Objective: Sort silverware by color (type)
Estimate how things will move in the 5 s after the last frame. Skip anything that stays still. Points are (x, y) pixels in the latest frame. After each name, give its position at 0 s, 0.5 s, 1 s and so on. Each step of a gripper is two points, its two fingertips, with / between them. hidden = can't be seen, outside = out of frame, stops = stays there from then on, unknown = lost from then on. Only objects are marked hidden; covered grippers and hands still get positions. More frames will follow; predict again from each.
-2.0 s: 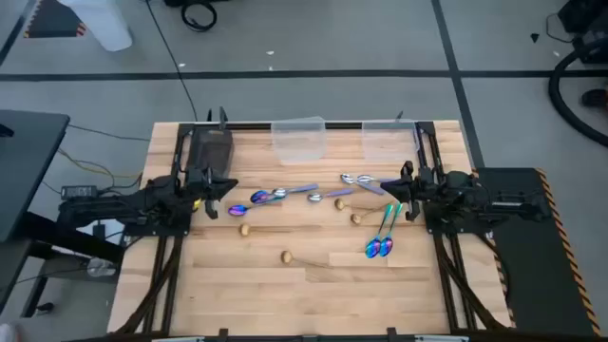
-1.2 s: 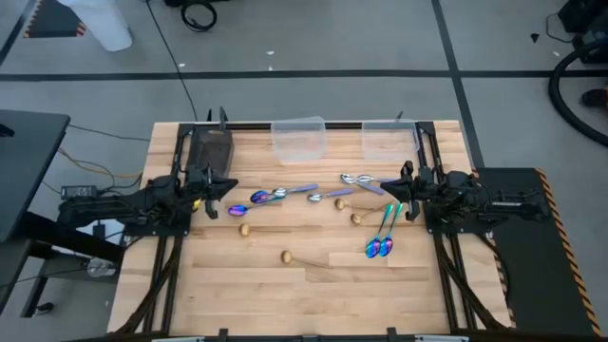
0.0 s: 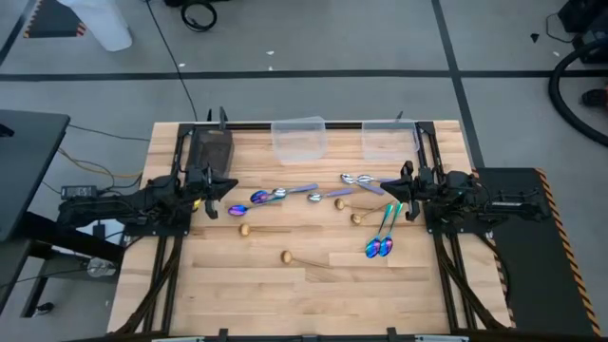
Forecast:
robot's left gripper: (239, 181)/(239, 182) (222, 150)/(222, 151) (213, 144)/(213, 144) (210, 141)/(209, 141) (203, 137)/(203, 137) (211, 130)/(212, 130) (238, 123)/(238, 123) (247, 126)/(250, 126) (246, 131)/(250, 133) stops
robot's right gripper: (380, 185)/(380, 184) (380, 185)/(380, 184) (398, 152)/(398, 152) (423, 137)/(423, 137) (429, 127)/(429, 127) (430, 123)/(430, 123) (405, 130)/(405, 130) (373, 158)/(374, 157) (360, 174)/(364, 167) (362, 187)/(366, 180) (364, 192)/(367, 184)

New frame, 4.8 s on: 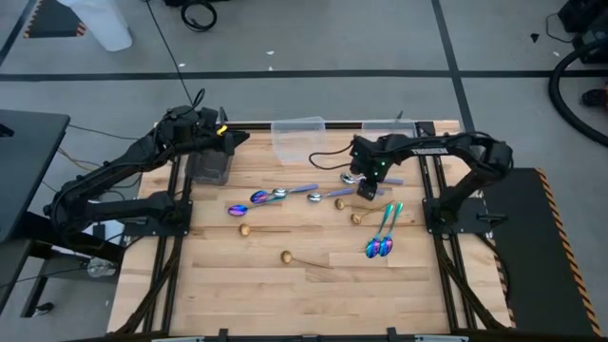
silver spoon with lavender handle: (362, 184) (362, 184) (362, 184) (363, 185) (363, 185) (356, 176) (348, 163) (336, 146) (321, 132) (302, 130) (303, 130)
robot's left gripper: (246, 133)/(250, 135) (246, 133)/(250, 135) (246, 133)/(250, 135) (246, 133)/(250, 135) (246, 133)/(250, 135) (246, 133)/(250, 134) (248, 118)/(251, 119) (248, 118)/(251, 119) (242, 135)/(246, 137) stops
robot's right gripper: (364, 192)/(367, 185) (366, 193)/(369, 186) (368, 190)/(369, 188) (369, 190)/(370, 188) (369, 192)/(370, 189) (360, 182)/(362, 179) (357, 163)/(357, 160) (351, 145)/(351, 141) (323, 135)/(323, 132) (303, 137)/(304, 134) (302, 135)/(302, 132)

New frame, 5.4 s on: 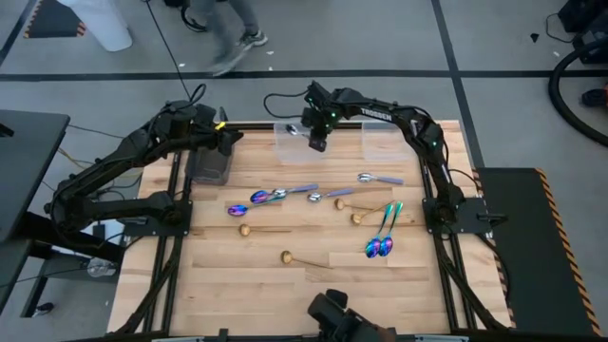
silver spoon with lavender handle: (309, 137) (314, 142) (319, 146) stops
clear plastic container: (301, 142) (307, 143) (312, 144) stops
robot's right gripper: (312, 141)/(313, 139) (321, 152)/(321, 149) (319, 149)/(321, 145) (318, 149)/(320, 142) (309, 153)/(311, 146) (312, 164)/(313, 156) (328, 188)/(328, 181) (326, 196)/(325, 188) (328, 199)/(327, 190) (329, 200)/(327, 193) (328, 198)/(328, 196)

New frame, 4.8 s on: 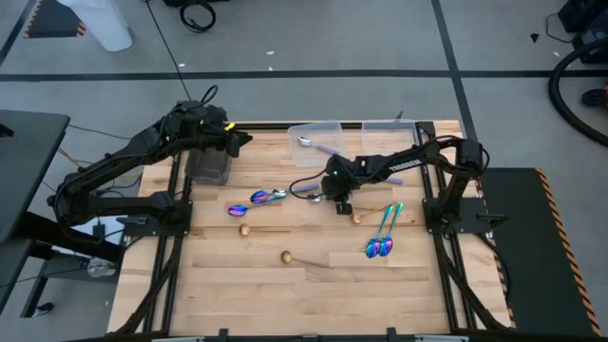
silver spoon with lavender handle: (329, 195) (326, 191) (318, 178) (311, 159) (311, 145) (316, 145) stops
robot's left gripper: (248, 134)/(253, 137) (249, 136)/(254, 138) (250, 118)/(254, 122) (249, 115)/(253, 120) (248, 113)/(252, 117) (242, 105)/(248, 109) (242, 106)/(248, 109) (242, 108)/(248, 112) (242, 109)/(247, 113) (240, 117)/(246, 120) (240, 122)/(246, 125)
robot's right gripper: (329, 198)/(328, 196) (322, 193)/(322, 191) (309, 184)/(309, 182) (300, 164)/(300, 162) (304, 146)/(304, 143) (309, 142)/(309, 140) (316, 145)/(317, 144) (316, 147)/(318, 143) (313, 144)/(315, 139) (308, 147)/(310, 142) (316, 168)/(317, 163)

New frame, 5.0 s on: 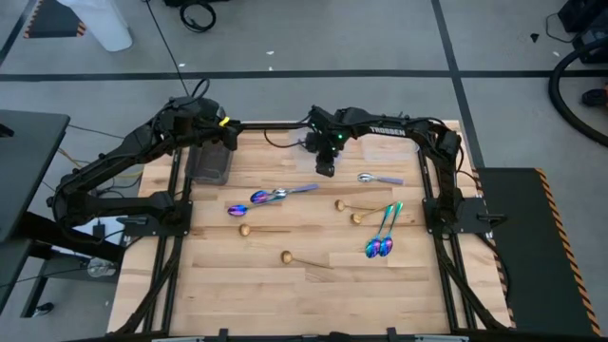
robot's left gripper: (240, 122)/(246, 125) (242, 125)/(247, 128) (249, 136)/(253, 141) (249, 137)/(253, 141) (252, 143)/(257, 146) (260, 153)/(265, 156) (285, 162)/(289, 164) (286, 175)/(290, 178) (284, 186)/(289, 190) (284, 190)/(288, 194) (284, 193)/(288, 196)
robot's right gripper: (318, 169)/(319, 164) (326, 168)/(326, 163) (347, 192)/(346, 186) (372, 212)/(370, 206) (373, 214)/(371, 209) (377, 218)/(374, 213) (384, 223)/(379, 217) (390, 226)/(382, 218) (384, 233)/(376, 226) (388, 232)/(381, 228) (382, 231)/(381, 231)

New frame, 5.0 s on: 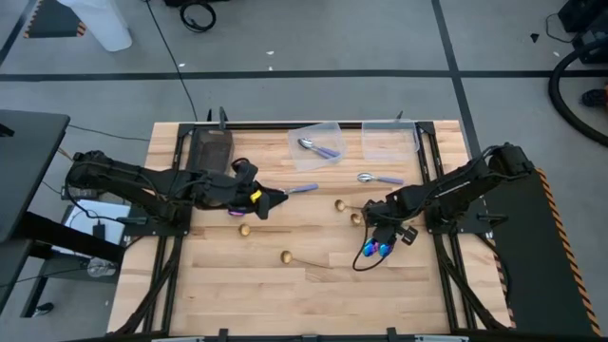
iridescent rainbow spoon: (377, 233) (368, 230) (362, 216) (364, 182) (372, 148) (377, 130) (389, 130) (392, 138) (384, 143) (376, 146) (375, 147)
clear plastic container: (389, 141) (389, 141) (389, 141) (389, 141) (389, 141) (389, 141) (389, 141) (388, 142) (384, 145) (376, 148) (375, 148)
robot's left gripper: (284, 193)/(288, 196) (284, 192)/(288, 196) (280, 188)/(285, 191) (277, 172)/(282, 174) (271, 148)/(275, 151) (264, 131)/(268, 134) (259, 104)/(263, 108) stops
robot's right gripper: (382, 231)/(381, 231) (369, 229)/(368, 228) (364, 215)/(363, 215) (363, 181)/(363, 180) (372, 151)/(372, 150) (375, 130)/(375, 129) (389, 131)/(389, 130) (396, 137)/(396, 136) (383, 145)/(384, 144) (375, 148)/(376, 146) (375, 148)/(377, 141)

